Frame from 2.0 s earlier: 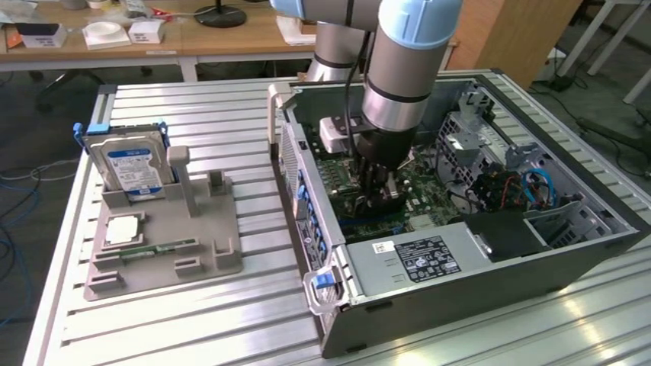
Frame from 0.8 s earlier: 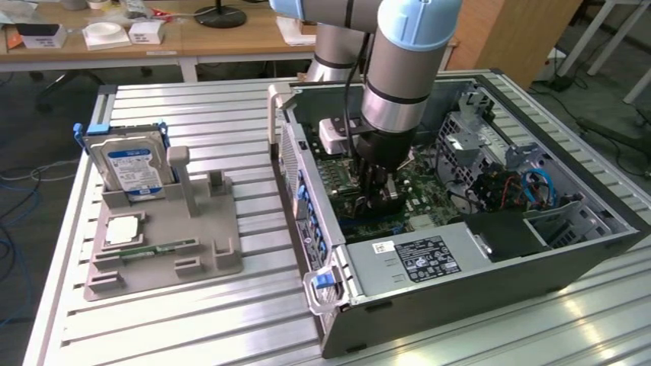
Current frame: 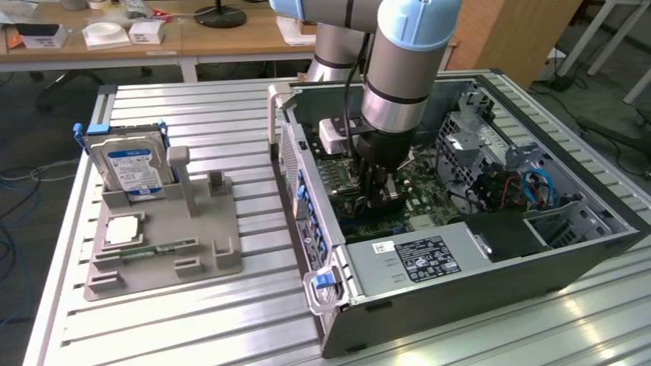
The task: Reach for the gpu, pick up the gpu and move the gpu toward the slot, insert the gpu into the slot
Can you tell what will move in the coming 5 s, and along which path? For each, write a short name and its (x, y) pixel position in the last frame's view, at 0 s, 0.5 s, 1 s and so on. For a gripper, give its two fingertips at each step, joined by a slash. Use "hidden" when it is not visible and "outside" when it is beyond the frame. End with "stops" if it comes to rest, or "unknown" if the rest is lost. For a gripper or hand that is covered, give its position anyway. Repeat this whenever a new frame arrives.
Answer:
gripper: (363, 205)/(367, 213) (363, 205)/(367, 213) (362, 202)/(368, 215) (362, 202)/(368, 215) (362, 200)/(368, 214) (363, 199)/(369, 212) (363, 196)/(370, 210) (364, 193)/(371, 207) (365, 190)/(372, 204) (366, 187)/(373, 201) (368, 191)/(371, 198)

